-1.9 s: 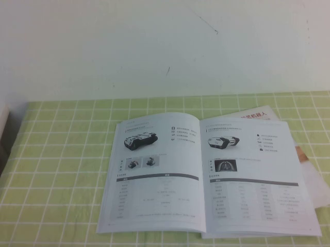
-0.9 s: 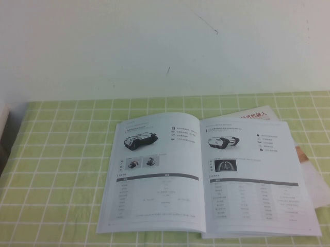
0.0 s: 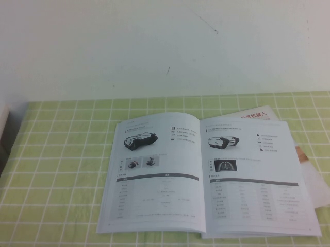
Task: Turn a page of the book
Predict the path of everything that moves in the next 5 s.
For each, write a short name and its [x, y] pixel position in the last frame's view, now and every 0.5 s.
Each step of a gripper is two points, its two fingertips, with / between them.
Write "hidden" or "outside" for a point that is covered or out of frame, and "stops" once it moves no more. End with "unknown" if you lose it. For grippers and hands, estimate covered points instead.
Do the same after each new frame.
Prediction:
robot's left gripper: outside outside outside outside [49, 119]/[49, 119] [139, 123]/[139, 123] [165, 156]/[165, 156] [169, 170]/[169, 170] [166, 175]/[166, 175] stops
robot's right gripper: outside outside outside outside outside outside outside outside [311, 191]/[328, 186] [301, 201]/[320, 198] [291, 199]/[309, 198]

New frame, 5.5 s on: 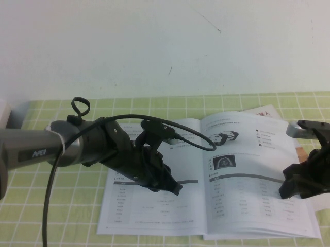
printed book page: [252, 171] [251, 170] [254, 173] [254, 173] [253, 173] [252, 171] [249, 170] [246, 168] [241, 164] [245, 167] [249, 170]
booklet with red title: [260, 166] [260, 166] [260, 166] [260, 166] [260, 166] [259, 165] [257, 165] [255, 164] stops
robot's right gripper: [282, 195]/[299, 196] [274, 189]/[289, 190] [307, 187]/[314, 186] [293, 191]/[311, 190] [287, 192]/[305, 193] [281, 188]/[299, 190] [291, 195]/[309, 196] [286, 194]/[303, 196] [267, 185]/[282, 188] [265, 176]/[280, 179] [306, 190]/[309, 190]

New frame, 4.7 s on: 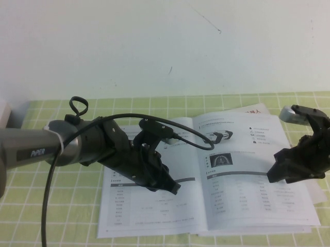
printed book page: [249, 170] [249, 170] [249, 170] [249, 170] [249, 170] [249, 170] [249, 170] [249, 170] [248, 169] [246, 167] [243, 164]
robot's right gripper: [269, 178]/[283, 180] [316, 167]/[317, 167] [303, 174]/[313, 174] [281, 181]/[297, 183] [282, 182]/[297, 183] [283, 182]/[297, 183] [289, 180]/[303, 180] [288, 177]/[303, 178] [283, 181]/[297, 182] [276, 177]/[290, 179] [268, 174]/[280, 176]

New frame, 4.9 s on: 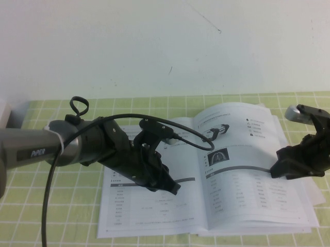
printed book page: [243, 164] [242, 164] [243, 165] [247, 169] [248, 169] [248, 168] [240, 163] [232, 158] [223, 155] [213, 154] [208, 154]
booklet with red title: [254, 164] [254, 164] [254, 164] [254, 164] [254, 164] [254, 164] [251, 163] [243, 162] stops
robot's left gripper: [165, 176]/[165, 176] [165, 176]/[165, 176] [165, 176]/[165, 176] [165, 176]/[165, 176] [165, 176]/[165, 176] [165, 176]/[165, 176] [165, 176]/[165, 176] [164, 177]/[164, 177] [164, 176]/[164, 176] [164, 176]/[164, 176] [162, 130]/[162, 130]
robot's right gripper: [271, 174]/[284, 176] [264, 177]/[274, 177] [264, 178]/[278, 178] [267, 177]/[285, 177] [287, 178]/[302, 176] [282, 182]/[297, 181] [271, 177]/[284, 177] [258, 172]/[271, 174] [244, 167]/[254, 170] [226, 167]/[233, 169] [221, 166]/[227, 167]

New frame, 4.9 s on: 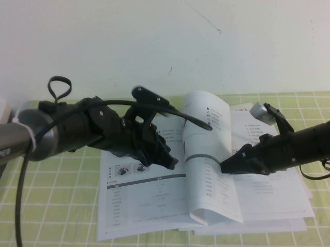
printed book page: [208, 154] [207, 154] [206, 153] [207, 152] [209, 152] [207, 149] [187, 143] [155, 156] [148, 171] [149, 167] [148, 166]
booklet with red title: [241, 162] [241, 162] [241, 162] [241, 162] [241, 162] [241, 162] [241, 162] [241, 162] [242, 164] [246, 173] [246, 173]
robot's left gripper: [162, 143]/[162, 143] [218, 144]/[218, 144] [245, 185]/[245, 185] [239, 186]/[239, 186] [239, 186]/[239, 186] [239, 184]/[239, 184] [232, 155]/[232, 155] [184, 130]/[184, 130] [163, 138]/[163, 138] [163, 139]/[163, 139] [151, 108]/[151, 108]
robot's right gripper: [221, 167]/[228, 168] [219, 163]/[225, 164] [219, 163]/[225, 164] [220, 162]/[225, 164] [254, 160]/[254, 160] [261, 171]/[261, 171] [261, 171]/[261, 171] [261, 171]/[261, 171] [263, 173]/[263, 173] [263, 193]/[263, 193] [274, 159]/[274, 159]

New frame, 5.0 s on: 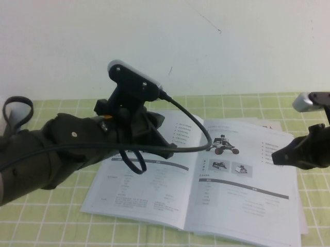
robot's left gripper: [151, 108]/[151, 108] [73, 54]/[73, 54] [14, 128]/[14, 128] [65, 223]/[65, 223] [73, 199]/[73, 199] [70, 193]/[70, 193] [69, 192]/[69, 192] [69, 192]/[69, 192] [69, 192]/[69, 192] [69, 192]/[69, 192] [61, 183]/[61, 183]
robot's right gripper: [274, 159]/[274, 159] [326, 71]/[327, 71] outside outside outside outside outside outside outside stops

